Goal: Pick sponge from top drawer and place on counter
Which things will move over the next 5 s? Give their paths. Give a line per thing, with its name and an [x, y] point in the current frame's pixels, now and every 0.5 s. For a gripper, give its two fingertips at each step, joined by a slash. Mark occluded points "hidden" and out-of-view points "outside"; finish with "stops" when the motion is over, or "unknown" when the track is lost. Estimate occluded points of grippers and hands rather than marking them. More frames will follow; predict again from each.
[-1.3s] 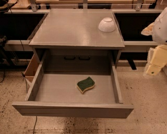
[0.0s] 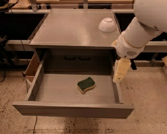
green and yellow sponge: [86, 85] [86, 85] [86, 85] [86, 85] [86, 85] [86, 85] [86, 85] [86, 84] [88, 76] [96, 62] [99, 47]
robot gripper with yellow fingers: [116, 81]/[112, 45] [105, 86]/[102, 53] [99, 88]/[96, 56] [94, 88]/[93, 59] [88, 91]/[89, 64] [85, 93]/[86, 70] [85, 92]/[86, 75] [85, 90]/[86, 77] [88, 81]/[89, 69] [96, 68]/[97, 55] [99, 52]/[100, 38]

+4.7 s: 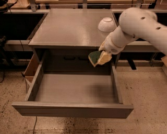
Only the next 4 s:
green and yellow sponge: [99, 58] [97, 42] [88, 34] [78, 30] [73, 30] [74, 31] [75, 33] [74, 34] [74, 36]
robot gripper with yellow fingers: [99, 63]/[99, 50] [97, 48]/[98, 34] [87, 40]/[89, 26] [78, 36]/[80, 23] [72, 34]/[75, 23] [73, 37]/[76, 24] [78, 39]/[81, 23] [84, 42]/[88, 20] [90, 46]/[95, 18]

